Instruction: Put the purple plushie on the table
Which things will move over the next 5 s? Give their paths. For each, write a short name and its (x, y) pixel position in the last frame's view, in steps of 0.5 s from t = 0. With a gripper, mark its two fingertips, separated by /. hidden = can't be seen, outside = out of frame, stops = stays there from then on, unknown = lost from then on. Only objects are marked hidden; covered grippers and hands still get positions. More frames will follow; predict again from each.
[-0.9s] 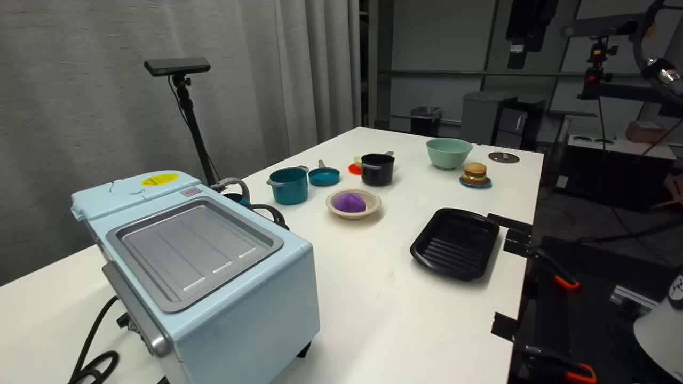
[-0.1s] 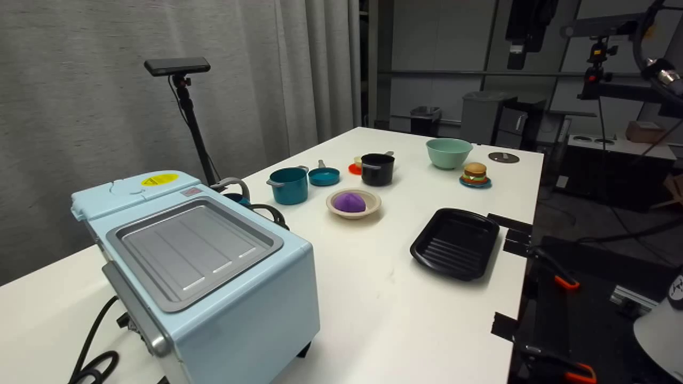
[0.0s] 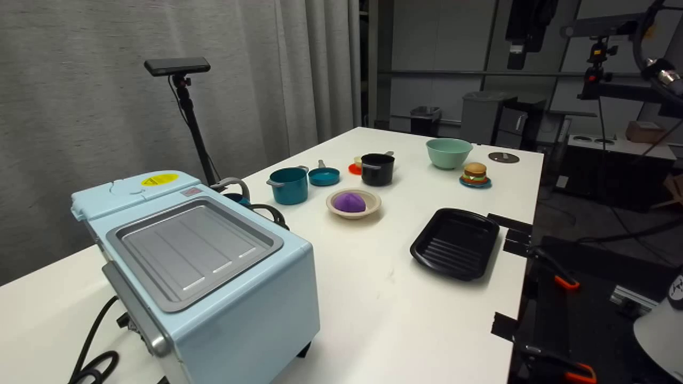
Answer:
gripper: (532, 50)/(515, 67) (532, 50)/(515, 67) (532, 50)/(515, 67) (500, 79)/(485, 99) (426, 117)/(408, 135) (384, 169)/(363, 188) (368, 183)/(345, 200) (363, 179)/(339, 195) (363, 179)/(338, 195) (363, 190)/(340, 206) (355, 199)/(342, 208)

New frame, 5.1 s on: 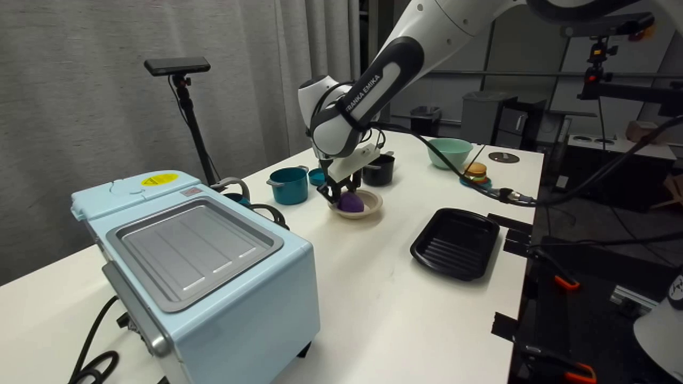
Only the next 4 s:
purple plushie: (350, 203) (340, 187) (323, 180) (327, 209) (339, 237) (339, 246) (335, 251) stops
gripper: (352, 200)/(342, 207) (342, 184)/(335, 188) (324, 178)/(317, 181) (325, 206)/(317, 210) (340, 234)/(330, 242) (346, 216)/(323, 233) (348, 191)/(322, 204) (357, 182)/(332, 195) (357, 182)/(332, 195)

